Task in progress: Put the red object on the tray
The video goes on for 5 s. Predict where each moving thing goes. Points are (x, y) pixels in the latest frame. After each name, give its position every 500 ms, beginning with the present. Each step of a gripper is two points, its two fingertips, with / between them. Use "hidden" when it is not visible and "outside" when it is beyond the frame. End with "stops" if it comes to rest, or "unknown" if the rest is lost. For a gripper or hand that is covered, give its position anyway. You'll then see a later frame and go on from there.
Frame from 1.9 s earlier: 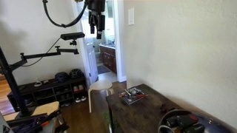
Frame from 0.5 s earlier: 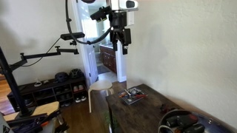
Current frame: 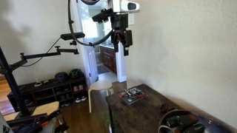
gripper: (127, 55)/(117, 52) (129, 60)/(120, 57) (140, 74)/(129, 70) (143, 77)/(132, 73) (145, 79)/(133, 75) (157, 86)/(143, 81) (164, 90)/(149, 85) (164, 90)/(150, 85) (166, 95)/(151, 90) (170, 101)/(155, 96) (172, 104)/(157, 99)

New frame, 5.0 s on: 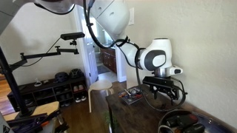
small red object: (164, 109) (164, 109) (164, 109) (164, 109) (164, 109) (164, 107) (163, 100) (166, 95) (178, 104) (190, 114) (199, 125)
gripper: (172, 104)/(157, 99) (172, 107)/(157, 102) (170, 108)/(156, 102) (171, 109)/(156, 103) (171, 110)/(159, 105) (168, 110)/(161, 108) (166, 102)/(159, 100) (170, 96)/(164, 94) (190, 103)/(180, 101) (201, 116)/(190, 112) (206, 129)/(195, 124)

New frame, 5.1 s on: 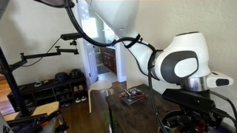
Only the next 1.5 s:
gripper: (207, 131)/(196, 126) outside/(195, 126) (216, 128)/(190, 116) (203, 110)/(179, 100)

